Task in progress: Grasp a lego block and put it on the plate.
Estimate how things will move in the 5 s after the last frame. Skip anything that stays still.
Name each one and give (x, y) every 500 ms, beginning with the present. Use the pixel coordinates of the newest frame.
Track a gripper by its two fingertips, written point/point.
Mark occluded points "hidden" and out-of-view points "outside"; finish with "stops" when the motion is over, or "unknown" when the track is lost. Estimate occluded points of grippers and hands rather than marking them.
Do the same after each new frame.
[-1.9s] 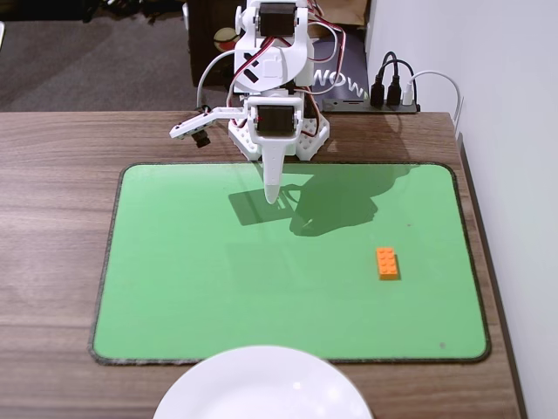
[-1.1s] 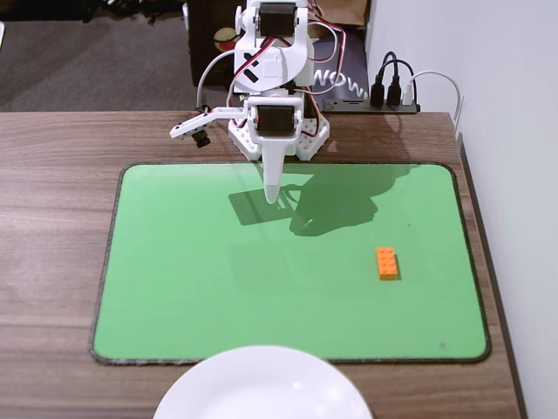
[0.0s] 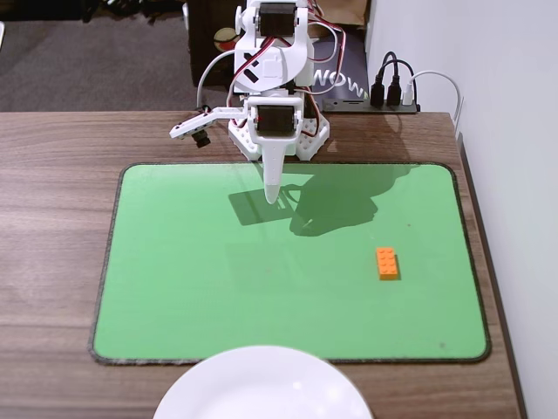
gripper: (271, 203)/(271, 203) (271, 203)/(271, 203) (272, 203)/(272, 203) (303, 202)/(304, 202) (317, 201)/(317, 201) (318, 207)/(318, 207) (336, 203)/(336, 203) (347, 221)/(347, 221) (369, 232)/(371, 231) (368, 241)/(410, 235) (370, 253)/(440, 254)

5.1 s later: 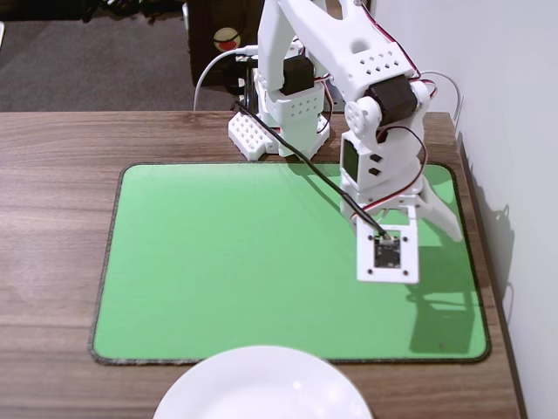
orange lego block: hidden hidden (386, 263) (386, 263) (386, 263) (388, 263) (390, 264) (382, 261) (360, 254) (337, 247) (302, 281)
gripper: (373, 254)/(443, 256) (376, 256)/(445, 261) (374, 263)/(442, 268) (378, 267)/(445, 272) (378, 269)/(439, 273) (378, 273)/(414, 275) (382, 275)/(399, 275) (382, 274)/(393, 275) (368, 261)/(380, 261) (330, 255)/(343, 254) (291, 290)/(306, 289)

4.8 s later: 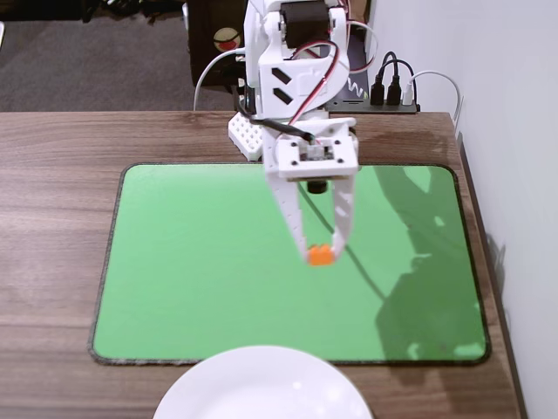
orange lego block: (320, 255) (276, 321) (267, 373) (285, 391) (303, 409) stops
gripper: (311, 264)/(326, 263) (270, 328)/(285, 327) (260, 383)/(274, 384) (261, 394)/(276, 396) (254, 390)/(281, 394) (264, 347)/(267, 348) (281, 286)/(281, 286) (290, 230)/(290, 230) (287, 203)/(287, 203) (281, 203)/(281, 203) (282, 203)/(282, 203)

